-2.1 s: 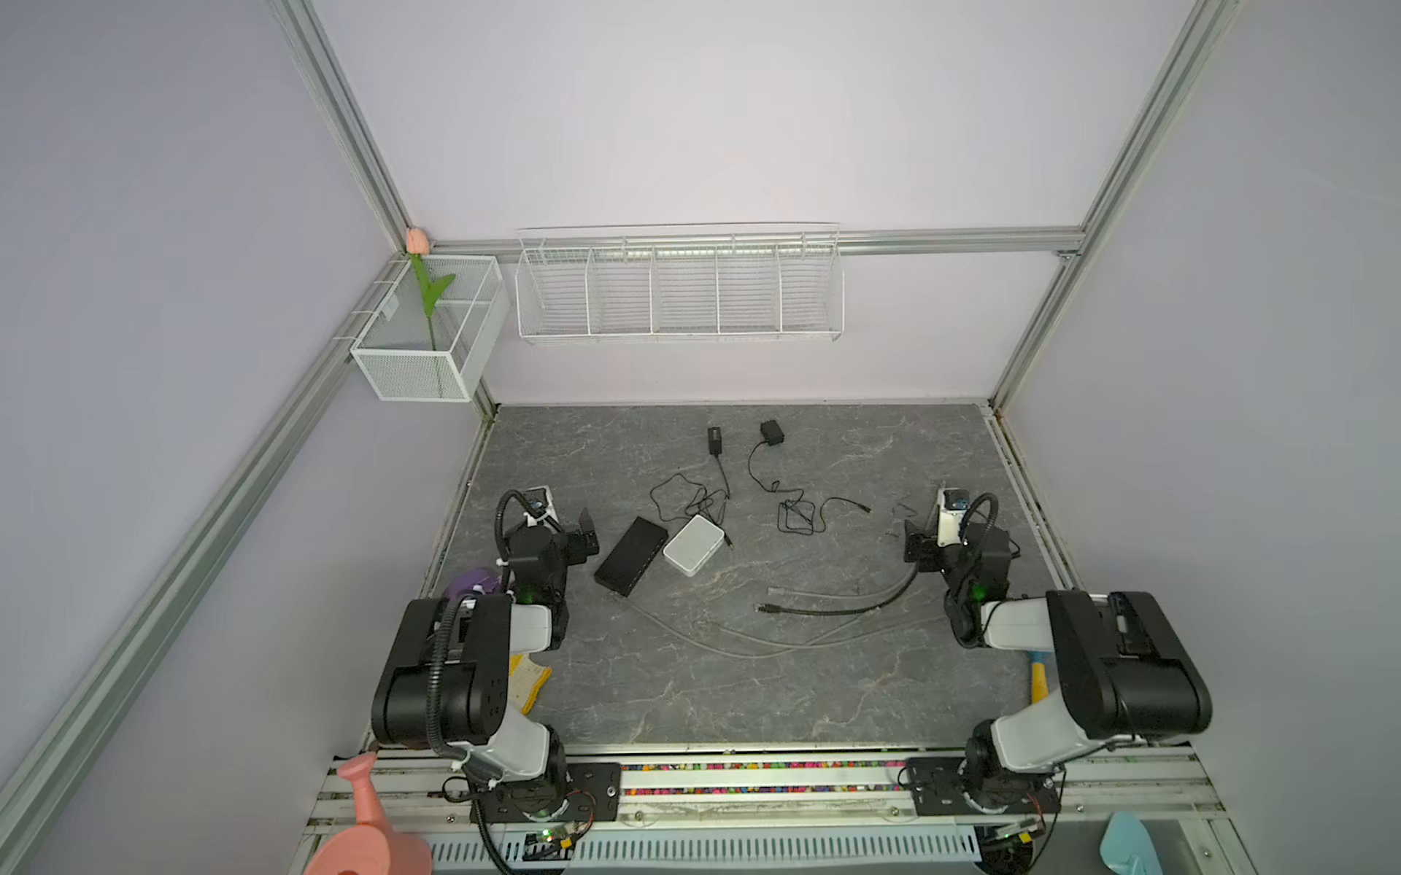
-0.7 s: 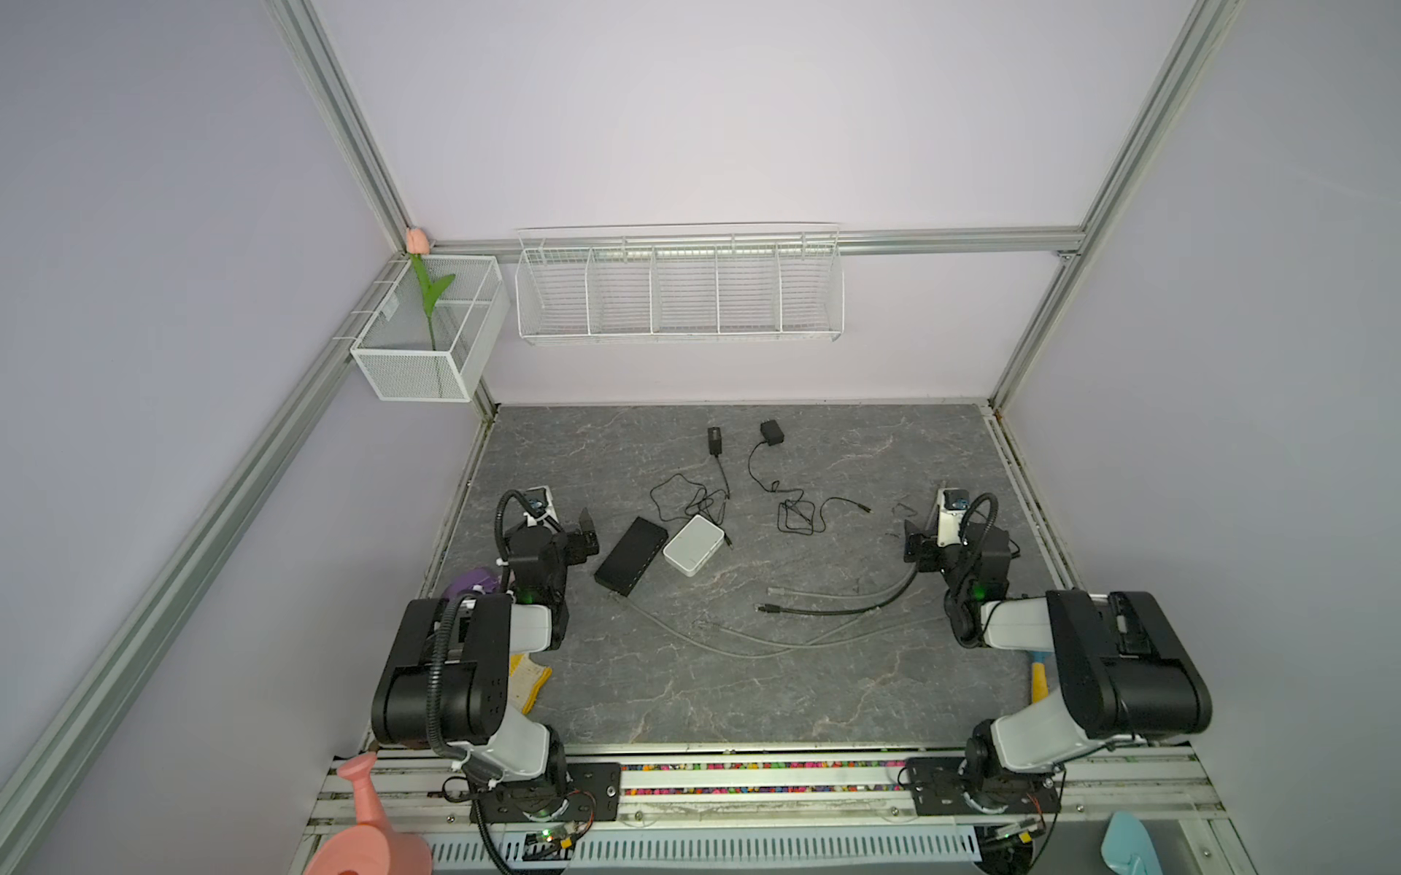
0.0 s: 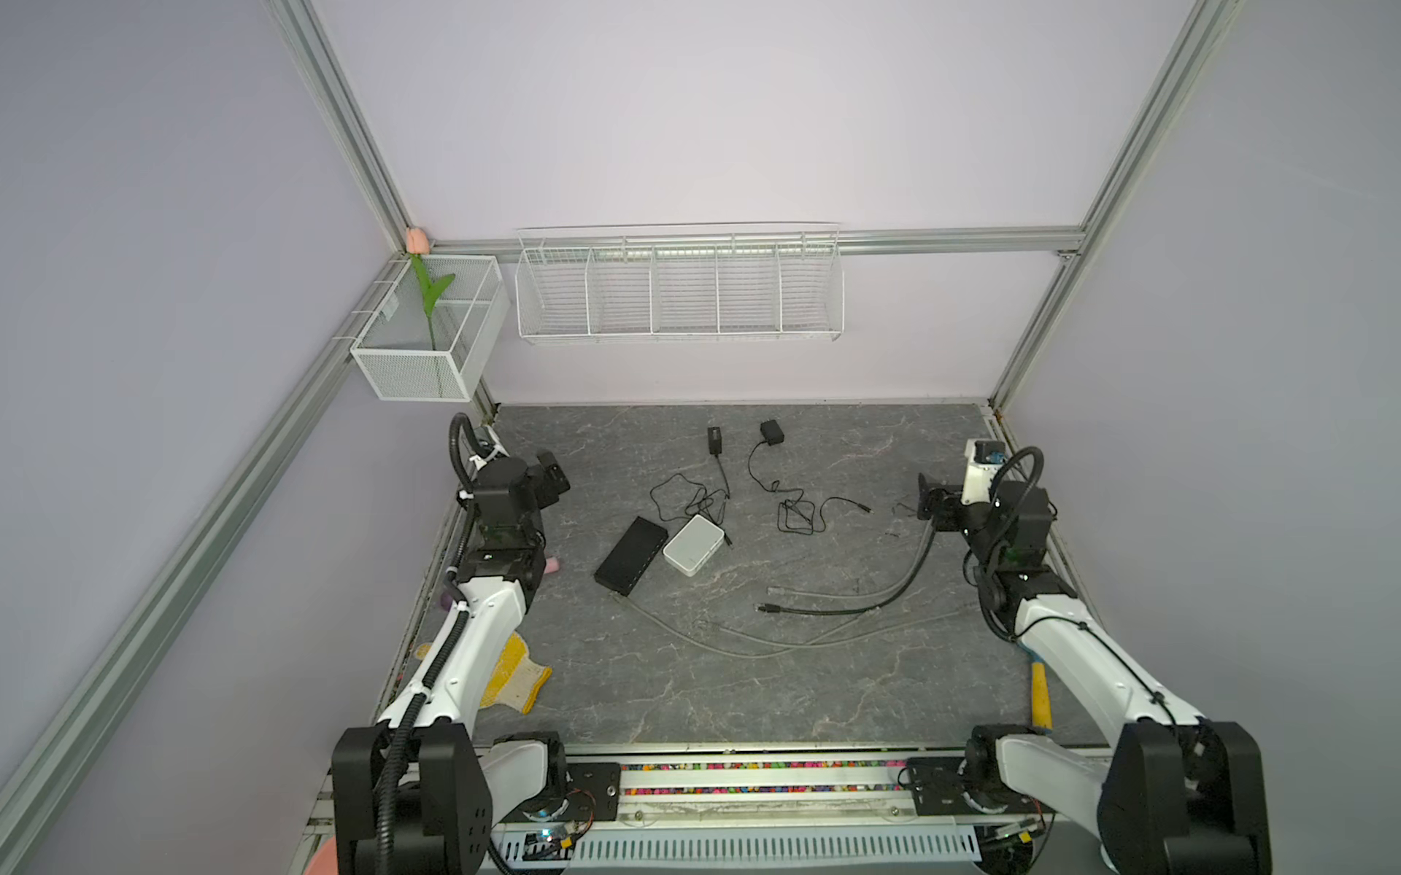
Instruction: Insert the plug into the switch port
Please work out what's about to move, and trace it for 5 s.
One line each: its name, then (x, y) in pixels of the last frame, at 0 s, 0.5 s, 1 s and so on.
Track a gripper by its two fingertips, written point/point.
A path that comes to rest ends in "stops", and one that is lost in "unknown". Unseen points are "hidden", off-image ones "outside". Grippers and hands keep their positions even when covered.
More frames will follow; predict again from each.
robot's left gripper: (483, 478)/(542, 452) (553, 506)/(604, 482) (587, 553)/(629, 528) (590, 546)/(630, 523) (592, 556)/(638, 538) (605, 554)/(649, 544) (614, 553)/(659, 550) (621, 550)/(663, 549) (609, 554)/(651, 551) stops
robot's right gripper: (921, 474)/(971, 474) (884, 465)/(927, 477) (774, 529)/(807, 516) (759, 581)/(787, 564) (757, 588)/(787, 567) (762, 603)/(789, 575) (762, 610)/(789, 578) (762, 610)/(790, 577) (764, 608)/(792, 576) (752, 588)/(782, 558) (724, 555)/(753, 530)

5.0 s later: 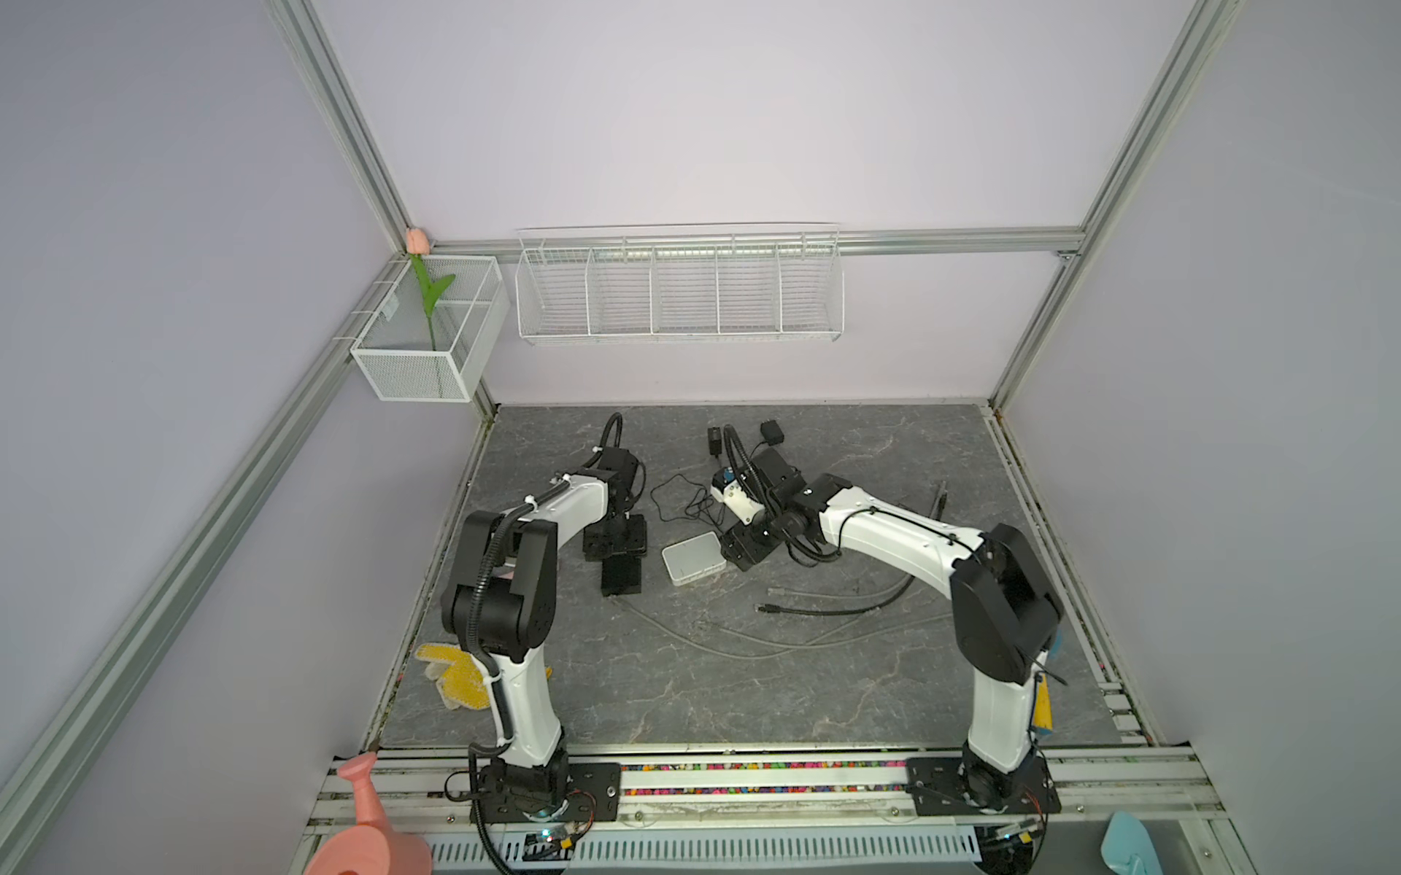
black network switch: (622, 558) (615, 531) (616, 526) (623, 548) (638, 563) (692, 613) (716, 640) stops
robot's left gripper: (608, 558)/(641, 555) (598, 522)/(634, 517) (594, 522)/(632, 517) (603, 546)/(639, 540) (617, 554)/(653, 553) (686, 601)/(718, 613) (713, 625)/(742, 646) (709, 619)/(737, 647) stops
robot's right gripper: (725, 554)/(754, 529) (718, 543)/(741, 524) (720, 535)/(738, 521) (720, 537)/(735, 525) (727, 536)/(728, 535) (731, 495)/(733, 494) (721, 540)/(721, 539) (725, 560)/(726, 558) (719, 571)/(719, 570) (717, 583)/(717, 582) (718, 583)/(719, 582)

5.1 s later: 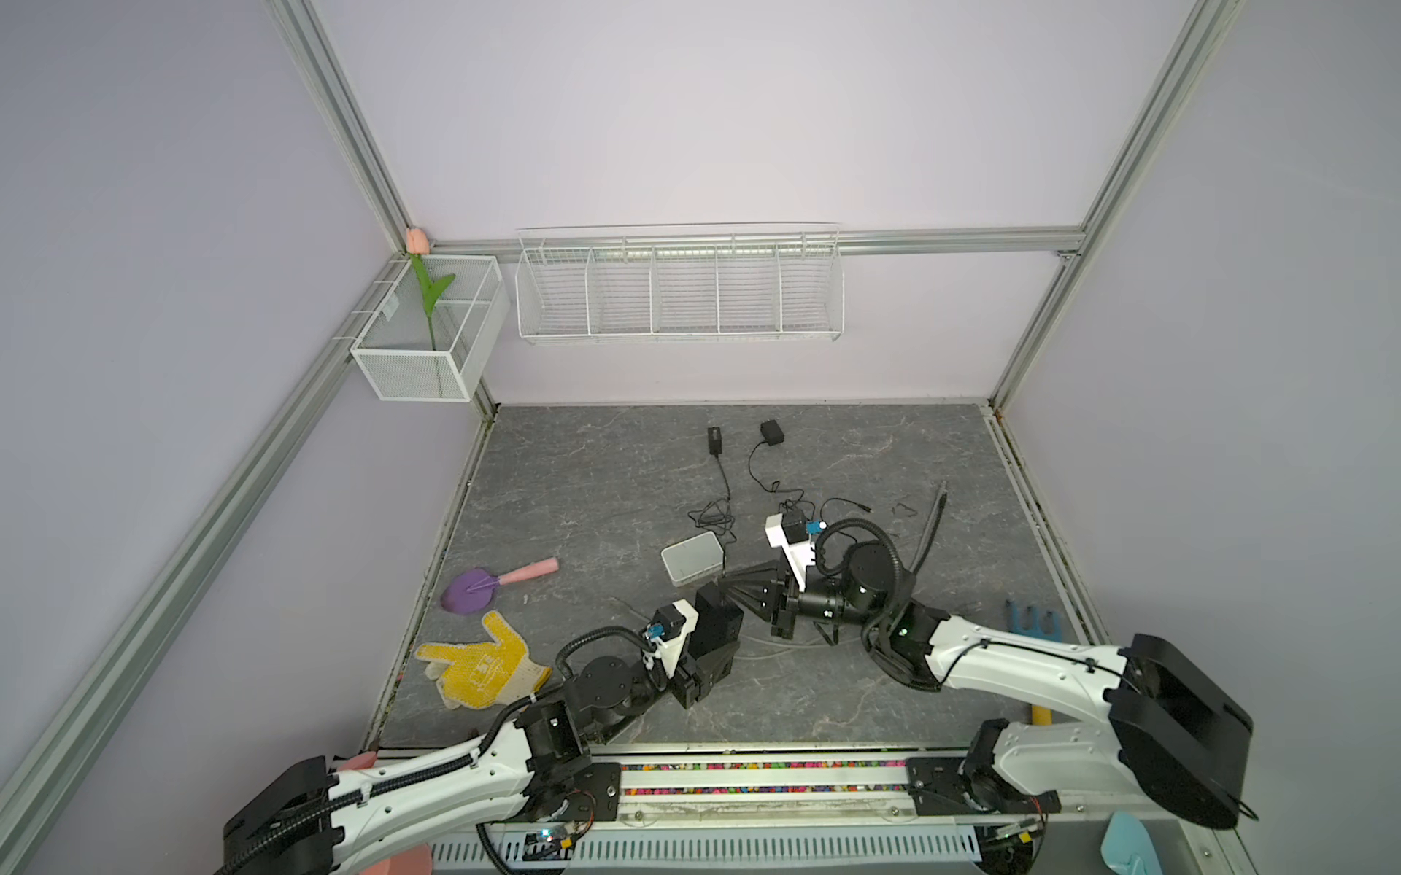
black network switch: (707, 641) (706, 642) (702, 647) (698, 645) (690, 642) (685, 641) (681, 639) (678, 636) (675, 633) (704, 679) (724, 694)
robot's left gripper: (705, 611)/(734, 640) (704, 612)/(733, 640) (699, 616)/(728, 644) (695, 613)/(725, 640) (687, 612)/(718, 638) (681, 611)/(712, 638) (676, 613)/(707, 642) (675, 614)/(705, 644) (665, 604)/(698, 632) (657, 556)/(660, 558) (669, 565)/(672, 567)
robot's right gripper: (718, 584)/(719, 582) (718, 587)/(719, 585) (718, 592)/(718, 590) (710, 587)/(711, 585) (704, 585)/(705, 583) (699, 585)/(700, 583) (692, 590)/(693, 588) (691, 594)/(691, 591) (695, 576)/(696, 574) (718, 642)/(719, 641) (720, 638)/(721, 637)

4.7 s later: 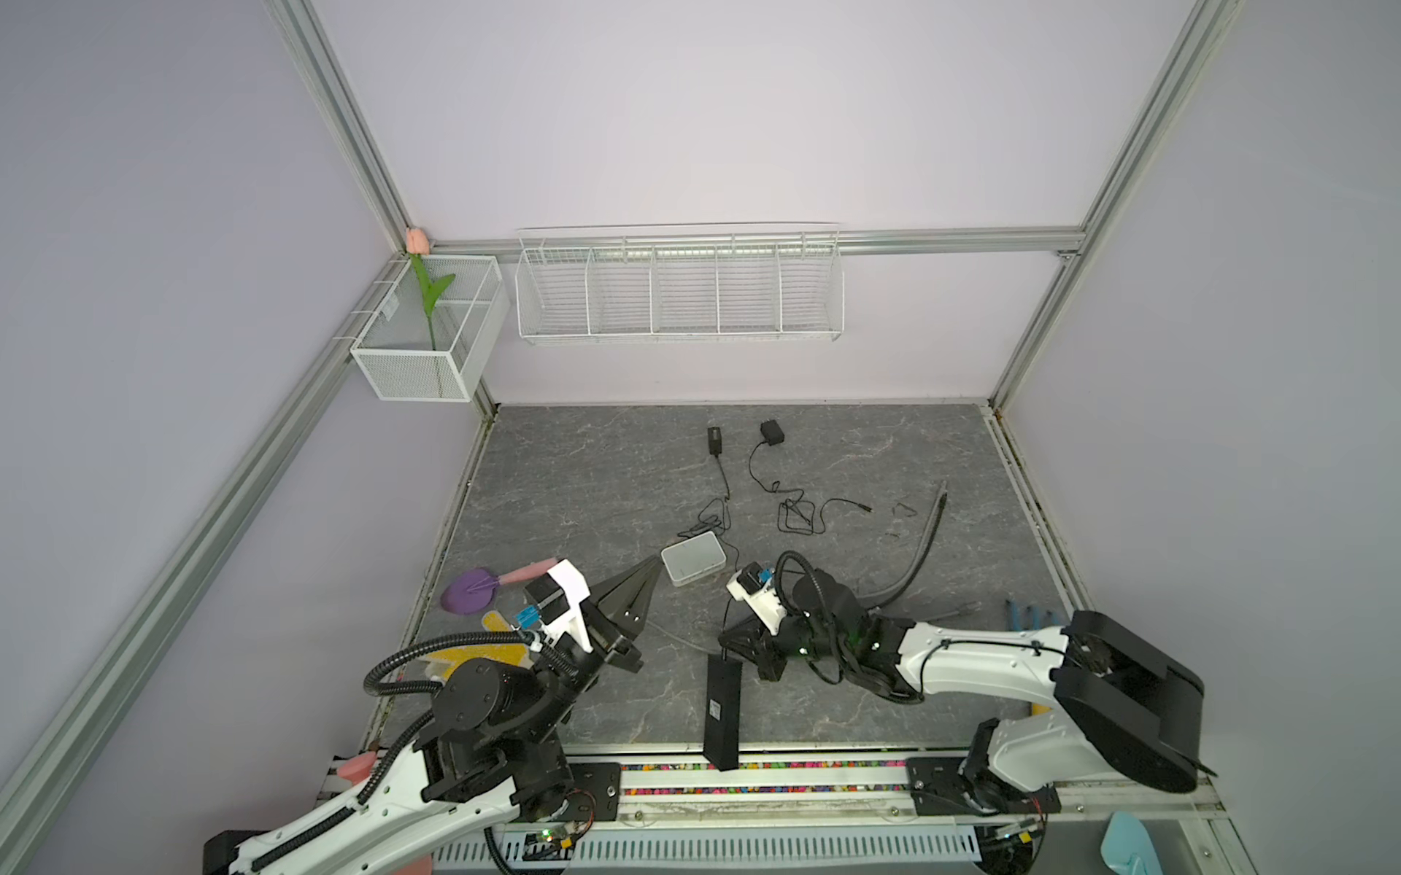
black network switch: (722, 711) (725, 682) (731, 665) (733, 664) (732, 667) (728, 674) stops
robot's left gripper: (659, 557)/(661, 559) (672, 567)/(683, 575) (671, 575)/(687, 586) (672, 582)/(688, 593) (669, 582)/(685, 593) (667, 583)/(683, 593) stops

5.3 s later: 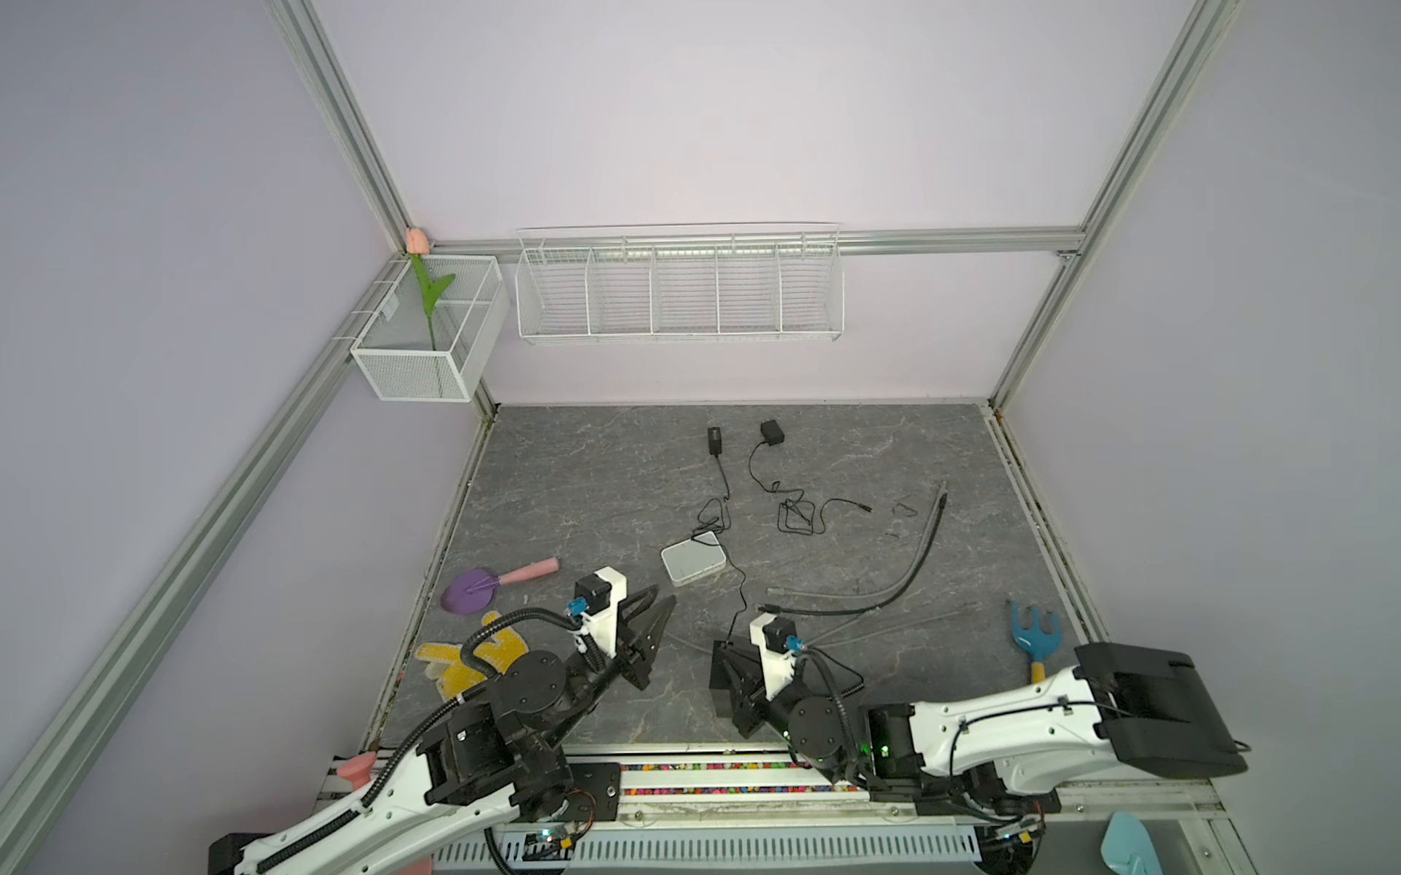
robot's left gripper: (657, 588)/(673, 597) (654, 588)/(674, 600) (653, 590)/(673, 601) (650, 593)/(670, 605) (648, 595)/(669, 606) (647, 594)/(668, 606) (695, 639)/(722, 657) (705, 672)/(740, 688) (694, 677)/(731, 685) (698, 681)/(731, 687) (683, 652)/(712, 652)
robot's right gripper: (721, 656)/(723, 654) (731, 661)/(744, 653) (733, 664)/(761, 641) (731, 675)/(765, 638) (748, 696)/(777, 655) (756, 682)/(782, 650) (775, 672)/(816, 642) (783, 707)/(817, 688) (753, 701)/(776, 690) (734, 672)/(751, 666) (703, 628)/(716, 627)

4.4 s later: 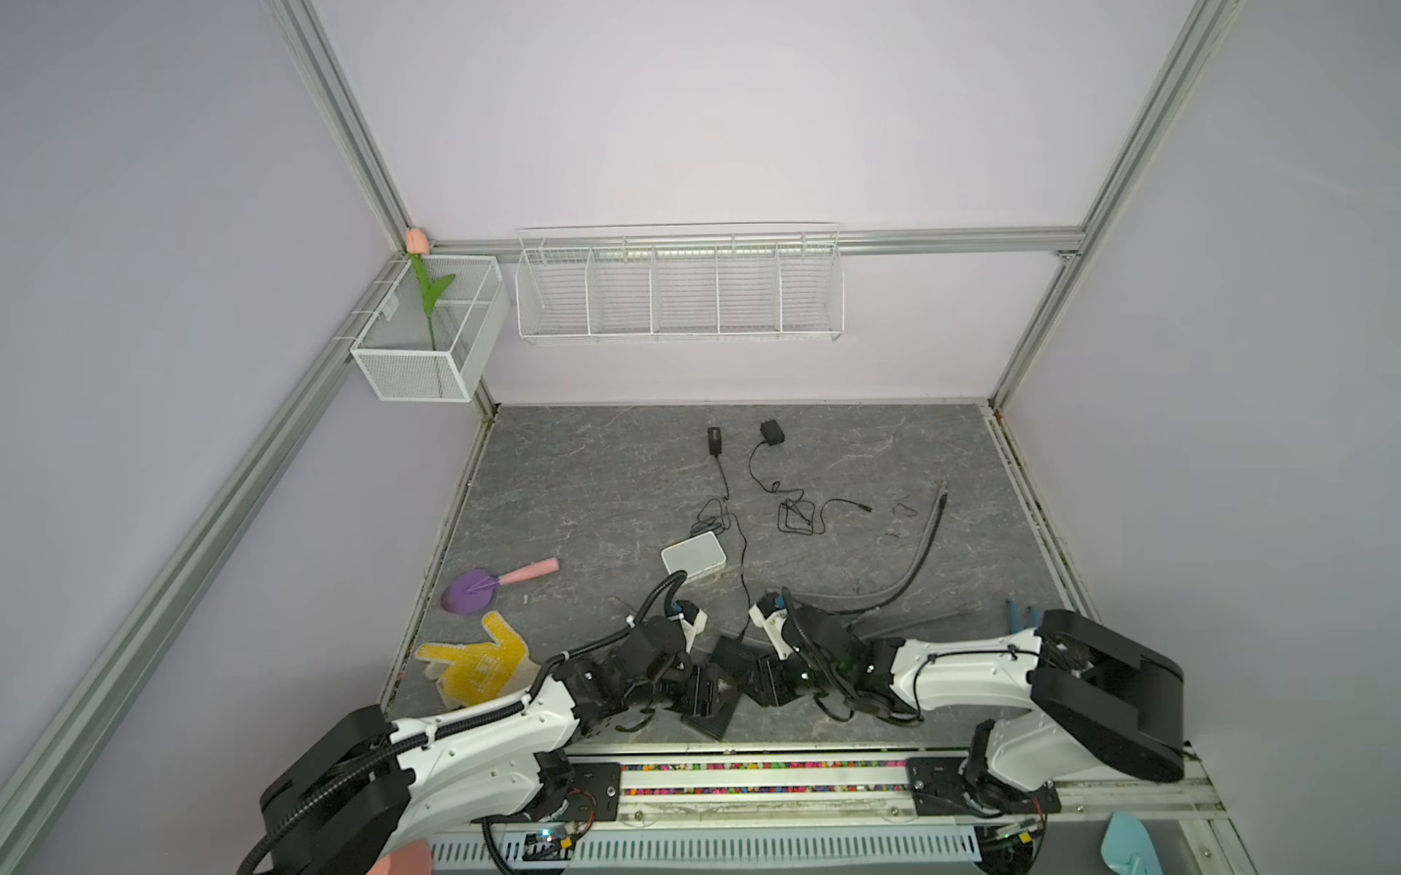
black network switch: (718, 689) (709, 677) (699, 664) (690, 652) (690, 652) (695, 642) (690, 628) (637, 636) (636, 658) stops
black power adapter with cable and plug: (725, 521) (719, 518) (713, 515) (707, 512) (707, 512) (697, 510) (679, 508) (658, 511) (648, 516) stops
robot's left gripper: (700, 680)/(733, 686) (688, 661)/(718, 663) (653, 610)/(682, 606) (608, 599)/(642, 591) (590, 604)/(624, 595) (583, 594)/(619, 585) (566, 581)/(604, 573) (541, 578)/(580, 570) (539, 580)/(578, 572) (545, 579)/(585, 571) (583, 594)/(621, 585)
robot's right gripper: (735, 681)/(755, 674) (710, 636)/(722, 634) (705, 615)/(738, 607) (679, 642)/(725, 621) (667, 643)/(715, 623) (677, 641)/(713, 624) (674, 623)/(701, 597) (606, 652)/(621, 614) (623, 674)/(634, 636) (657, 657)/(672, 609) (667, 679)/(682, 623)

